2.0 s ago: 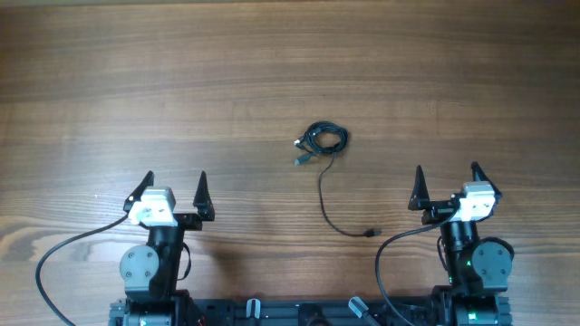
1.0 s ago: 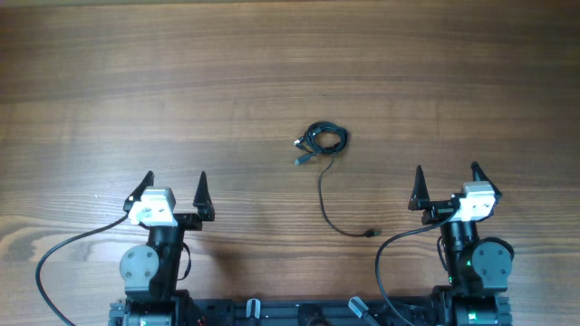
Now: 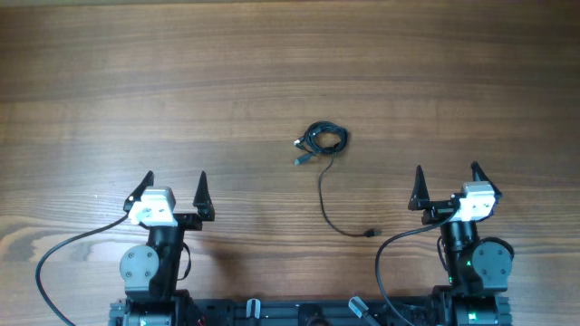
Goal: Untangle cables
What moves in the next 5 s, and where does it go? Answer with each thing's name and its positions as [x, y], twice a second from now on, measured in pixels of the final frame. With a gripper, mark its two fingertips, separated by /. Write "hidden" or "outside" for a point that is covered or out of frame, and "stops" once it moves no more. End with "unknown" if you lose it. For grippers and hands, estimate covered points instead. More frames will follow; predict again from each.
robot's left gripper: [153, 172]/[202, 173] [153, 172]/[202, 173] [153, 172]/[202, 173] [152, 172]/[200, 172] [149, 172]/[198, 172] [137, 162]/[190, 162] [127, 160]/[181, 160] [99, 171]/[162, 175] [71, 212]/[145, 222] [55, 272]/[140, 286] [119, 208]/[195, 234]

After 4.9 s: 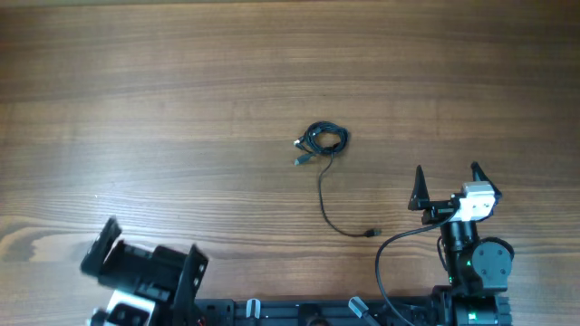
black cable bundle: [326, 152] [326, 152] [326, 152] [326, 152] [326, 152] [326, 152] [326, 152] [321, 163] [310, 168] [304, 170] [300, 171]
robot's left gripper: [113, 219]/[190, 243] [103, 109]/[186, 147] [190, 51]/[234, 78] [226, 74]/[266, 77] [279, 82]/[326, 92] [295, 109]/[329, 110] [305, 139]/[327, 141] [303, 155]/[303, 155] [295, 170]/[326, 141] [260, 141]/[295, 145] [282, 155]/[283, 155]

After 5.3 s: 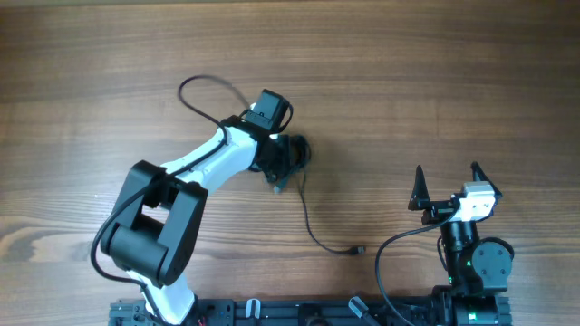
black cable bundle: [297, 172] [298, 172] [298, 172] [299, 173] [301, 174] [300, 172] [305, 174] [311, 178] [312, 181] [290, 175] [290, 160]
robot's left gripper: [276, 161]/[279, 161] [271, 171]/[299, 155] [258, 153]/[283, 150] [264, 149]/[279, 149] [274, 153]/[288, 154] [273, 153]/[281, 154] [281, 156]/[281, 156] [288, 161]/[292, 162] [299, 167]/[300, 167] [267, 154]/[267, 154] [263, 141]/[264, 141]
robot's right gripper: [420, 167]/[471, 164] [421, 165]/[468, 166] [416, 164]/[421, 188] [392, 181]/[399, 210] [390, 182]/[399, 210] [390, 182]/[399, 210] [389, 182]/[399, 210] [388, 183]/[400, 209] [378, 173]/[394, 184] [376, 173]/[397, 179] [314, 183]/[337, 172]

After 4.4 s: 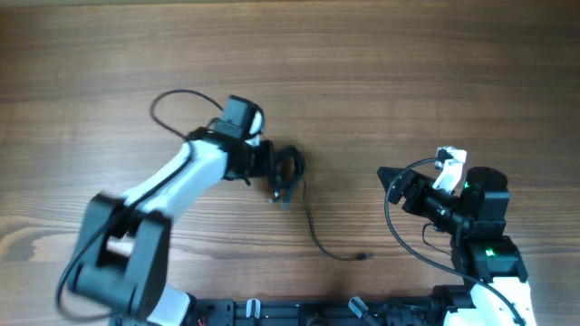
black cable bundle: [290, 178] [290, 163] [290, 148] [287, 152] [288, 150] [304, 148] [313, 147] [322, 148] [323, 149] [317, 146] [336, 163]
robot's left gripper: [271, 166]/[271, 166] [264, 141]/[264, 140] [272, 146]/[272, 146] [268, 145]/[268, 145] [267, 142]/[267, 142] [285, 146]/[285, 146] [312, 164]/[312, 165] [321, 164]/[321, 165] [321, 161]/[321, 161] [309, 157]/[310, 157] [324, 183]/[324, 184]
robot's right gripper: [380, 170]/[401, 178] [327, 185]/[348, 176] [293, 169]/[314, 160] [297, 176]/[297, 176] [300, 171]/[300, 171] [310, 159]/[311, 159] [315, 155]/[315, 155] [314, 149]/[315, 150] [324, 151]/[330, 150] [350, 169]/[355, 149] [338, 168]/[339, 162]

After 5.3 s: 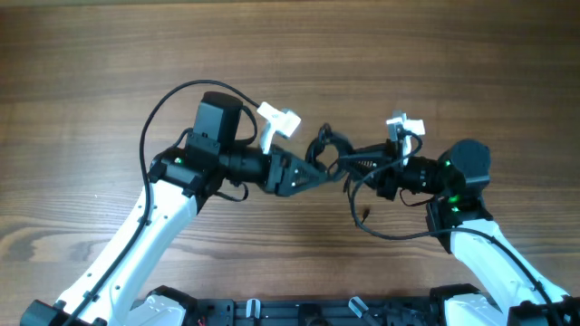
black cable bundle: [334, 158] [342, 139] [346, 130] [336, 129] [320, 128] [317, 137] [327, 147] [333, 150] [325, 143] [320, 139] [320, 141]
robot's left gripper: [311, 169]/[325, 177] [302, 159]/[332, 137] [324, 152]/[340, 127] [335, 137]/[336, 136] [315, 127]/[316, 126] [318, 139]/[319, 138] [328, 148]/[329, 148] [341, 158]/[341, 158] [322, 146]/[323, 146] [317, 141]/[317, 141] [317, 141]/[317, 141]
robot's right gripper: [340, 157]/[340, 156] [349, 133]/[350, 133] [352, 131]/[352, 131] [343, 136]/[344, 137] [353, 135]/[365, 138] [345, 139]/[357, 132] [353, 126]/[364, 125] [353, 124]/[365, 127] [404, 124]/[418, 135] [365, 132]/[381, 127] [345, 142]/[354, 132]

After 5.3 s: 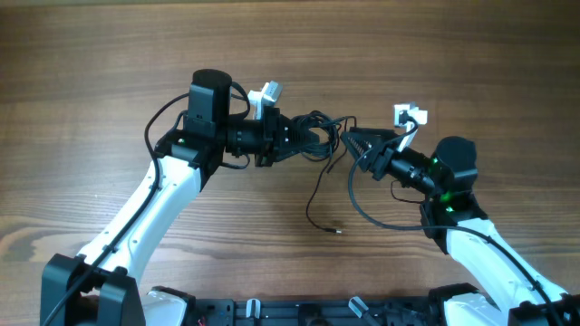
black cable bundle: [320, 142] [320, 143] [330, 145] [319, 136] [308, 128] [310, 125] [314, 125] [306, 113] [286, 119] [313, 122] [335, 124]
robot's left gripper: [317, 141]/[317, 141] [317, 142]/[317, 141] [329, 147]/[330, 146] [331, 147]/[332, 147] [308, 129]/[308, 129] [294, 116]/[294, 115] [314, 123]/[314, 122] [299, 104]/[299, 103] [280, 110]/[279, 109] [310, 113]/[310, 111] [335, 120]/[335, 119]
robot's right gripper: [344, 133]/[351, 130] [338, 133]/[346, 134] [337, 131]/[345, 134] [343, 137]/[351, 144] [398, 150]/[405, 159] [368, 140]/[377, 152] [332, 131]/[342, 152] [381, 135]/[382, 169] [324, 164]/[331, 199] [323, 140]/[318, 171] [333, 130]/[324, 159]

